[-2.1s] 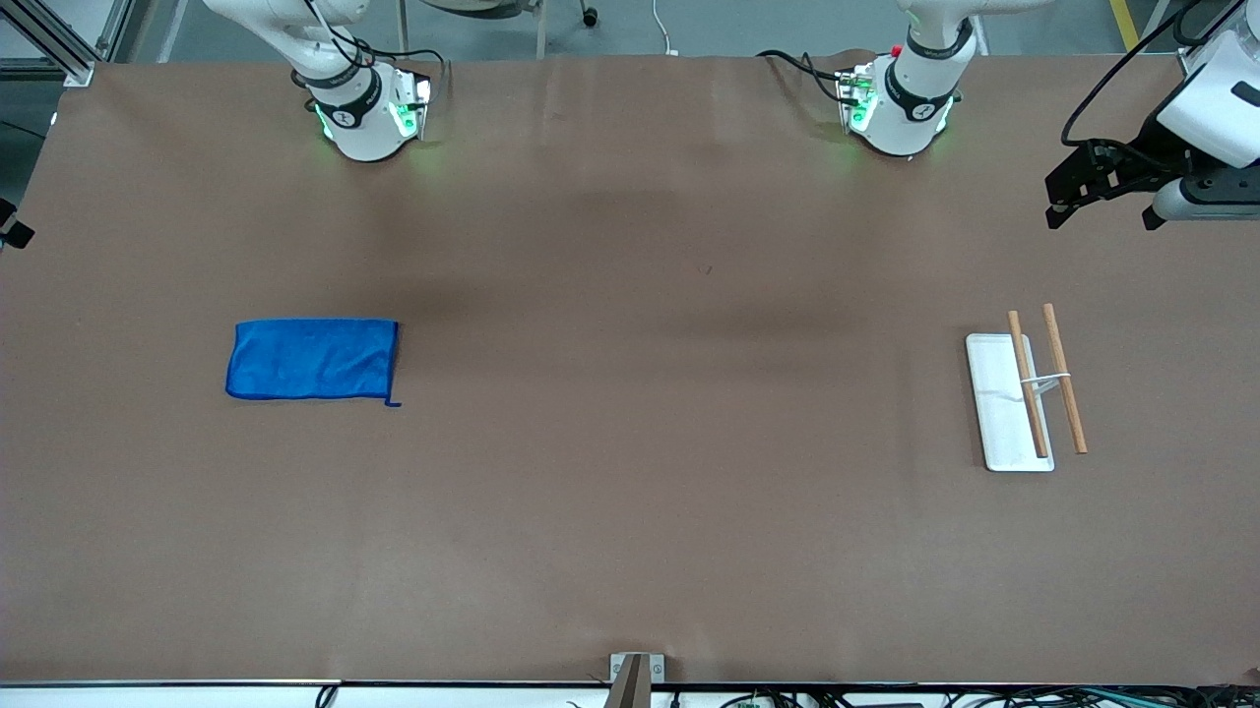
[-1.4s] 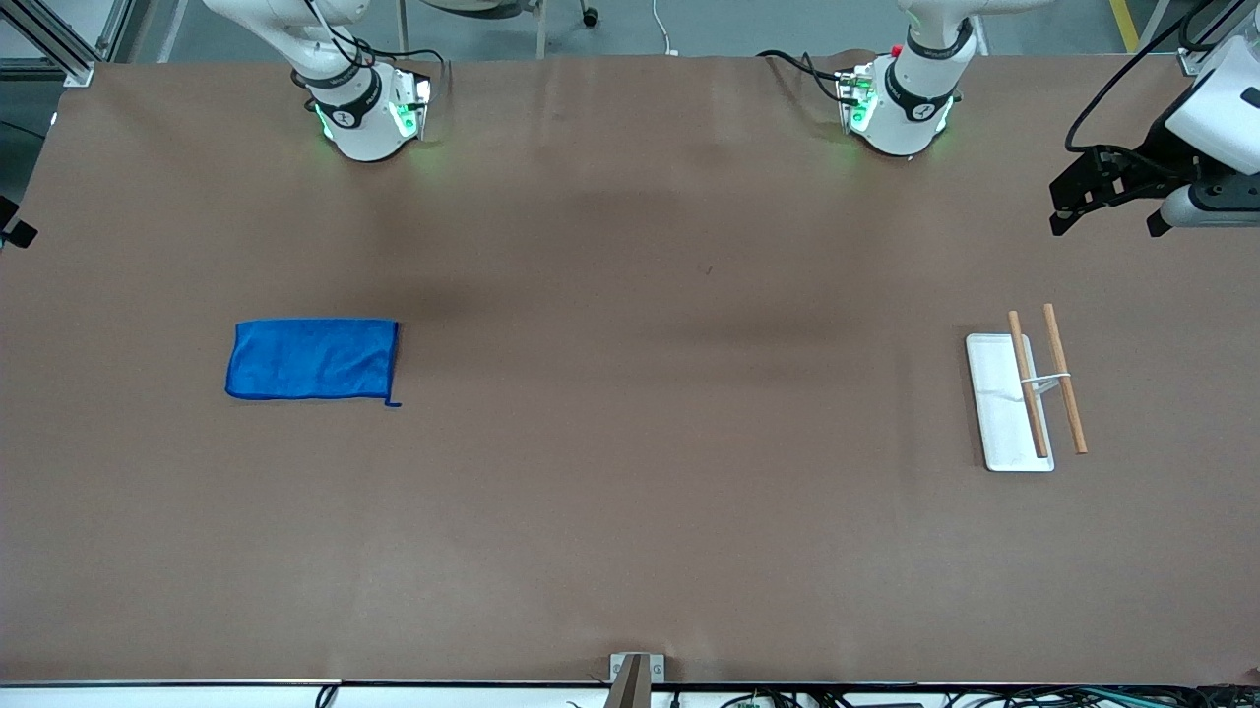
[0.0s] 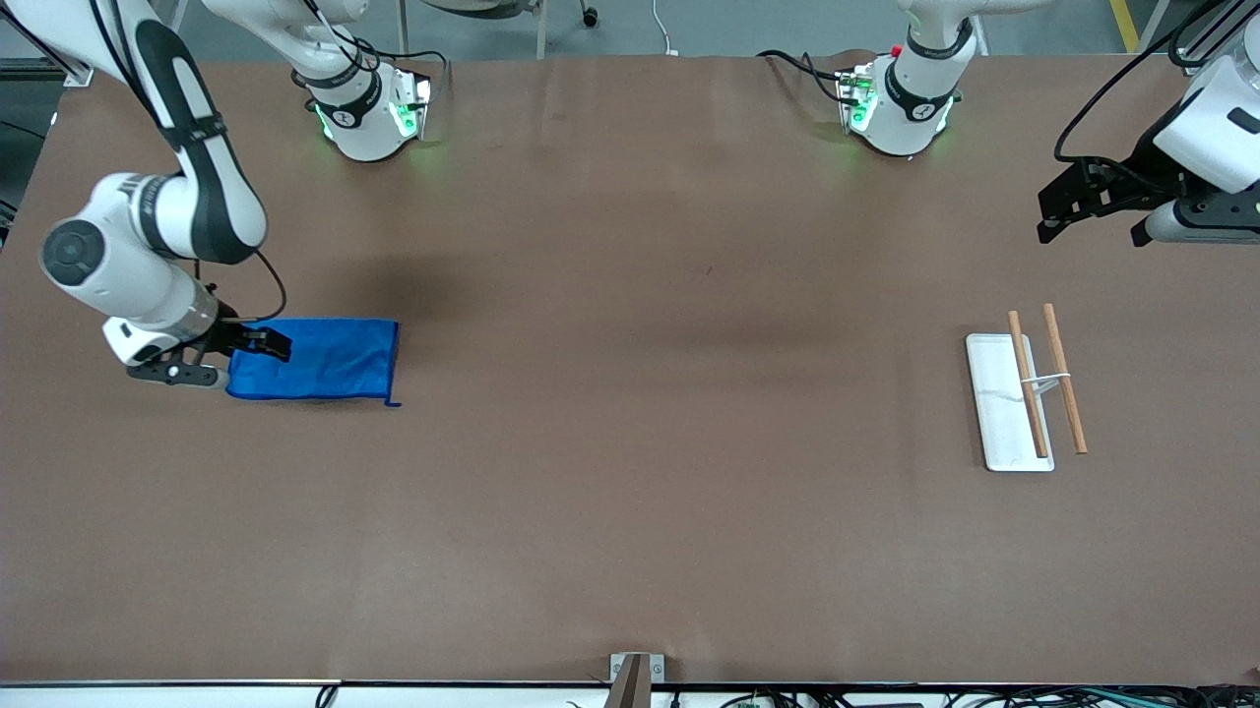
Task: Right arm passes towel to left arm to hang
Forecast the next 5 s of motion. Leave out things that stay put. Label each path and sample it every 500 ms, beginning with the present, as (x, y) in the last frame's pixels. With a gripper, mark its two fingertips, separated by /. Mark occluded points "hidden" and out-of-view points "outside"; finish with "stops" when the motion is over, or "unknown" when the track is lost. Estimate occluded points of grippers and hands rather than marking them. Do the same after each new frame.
blue towel: (313, 360) (313, 360) (314, 360) (316, 360) (320, 356) (294, 352) (401, 355) (550, 333) (641, 290) (668, 263) (689, 242)
robot's left gripper: (1044, 238)/(1130, 241) (1045, 244)/(1130, 248) (1045, 244)/(1130, 248) (1045, 244)/(1130, 248) (1045, 244)/(1130, 248) (1048, 245)/(1133, 248) (976, 277)/(1044, 292) (862, 366)/(893, 386) (735, 352)/(746, 367) (728, 310)/(717, 314) (709, 291)/(686, 285)
robot's right gripper: (230, 350)/(282, 355) (266, 358)/(310, 361) (277, 358)/(316, 361) (292, 361)/(308, 363) (299, 352)/(302, 353) (280, 346)/(284, 347) (384, 354)/(386, 354) (531, 325)/(533, 325) (637, 265)/(638, 265) (667, 240)/(668, 239) (674, 234)/(675, 233)

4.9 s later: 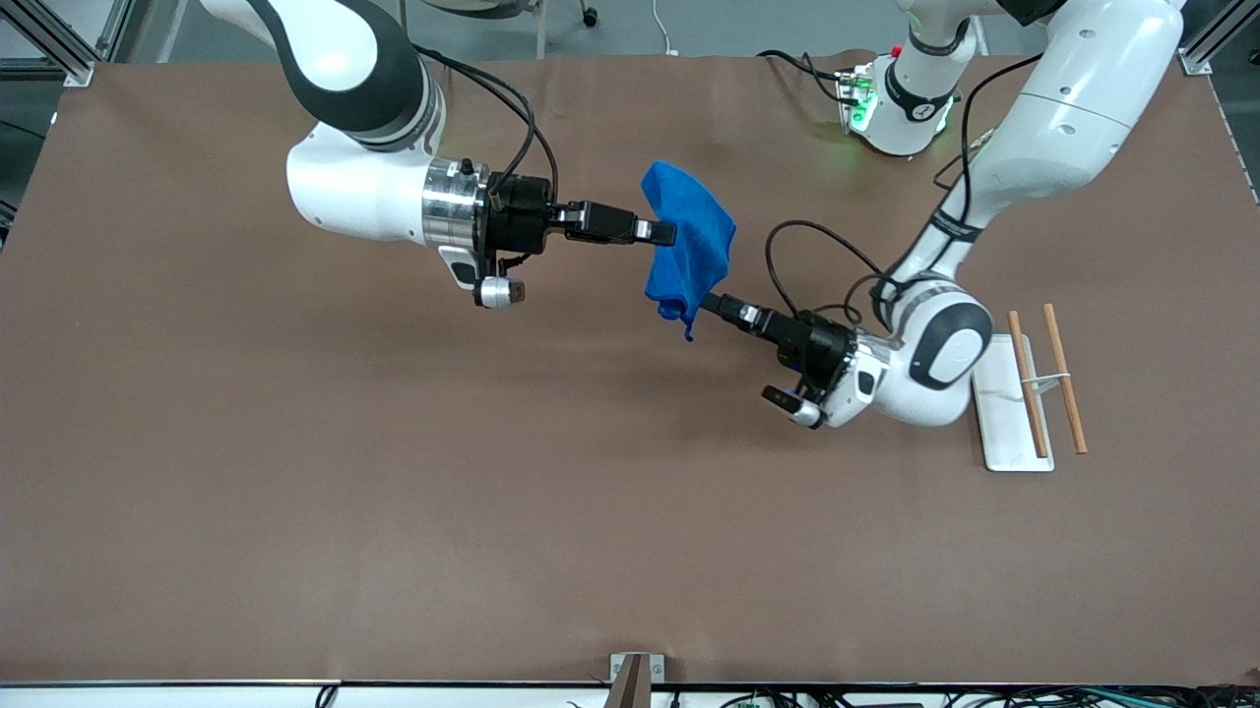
blue towel: (689, 242) (689, 242) (695, 253) (695, 278) (780, 331) (822, 346) (874, 355) (933, 363) (976, 363) (1019, 362) (1045, 370)
robot's left gripper: (719, 300)/(698, 295) (698, 280)/(679, 275) (704, 286)/(701, 284) (727, 295)/(726, 295) (780, 319)/(779, 318) (836, 316)/(837, 315) (902, 336)/(904, 334) (977, 350)/(978, 348) (1031, 346)/(1032, 344) (1075, 340)/(1076, 337) (1119, 350)/(1120, 348)
robot's right gripper: (674, 234)/(675, 233) (674, 234)/(675, 233) (675, 233)/(676, 233) (664, 244)/(668, 242) (527, 341)/(553, 332) (355, 391)/(397, 388) (180, 380)/(234, 385) (25, 287)/(91, 298) outside/(57, 234) outside/(47, 239) outside/(22, 250)

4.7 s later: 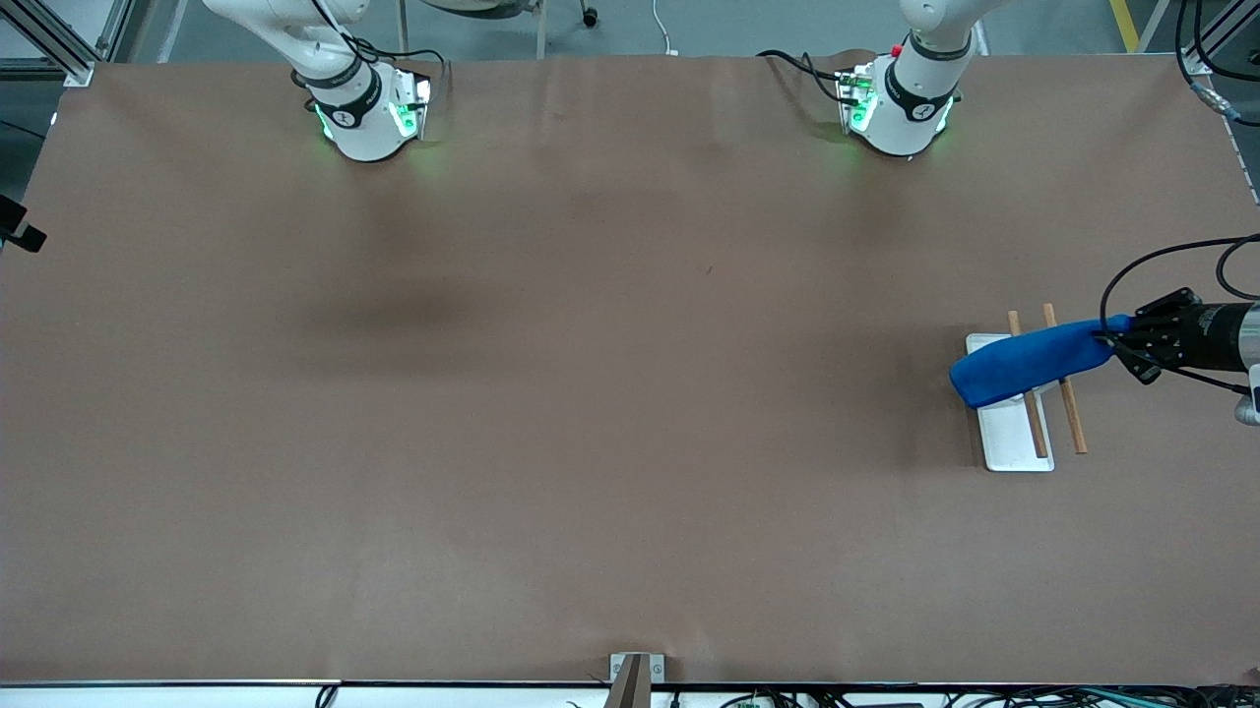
blue towel: (1034, 362) (1052, 374) (1070, 386) (1062, 390) (1071, 391) (1037, 391) stops
robot's left gripper: (1095, 336)/(1096, 334) (1130, 359)/(1132, 358) (1153, 381)/(1155, 379) (1140, 399)/(1142, 398) (1161, 392)/(1164, 390) (1154, 398)/(1188, 386) (1190, 396)/outside (1179, 320)/outside (1135, 276)/(1229, 268) (1069, 241)/(1158, 236) (1050, 206)/(1137, 203)

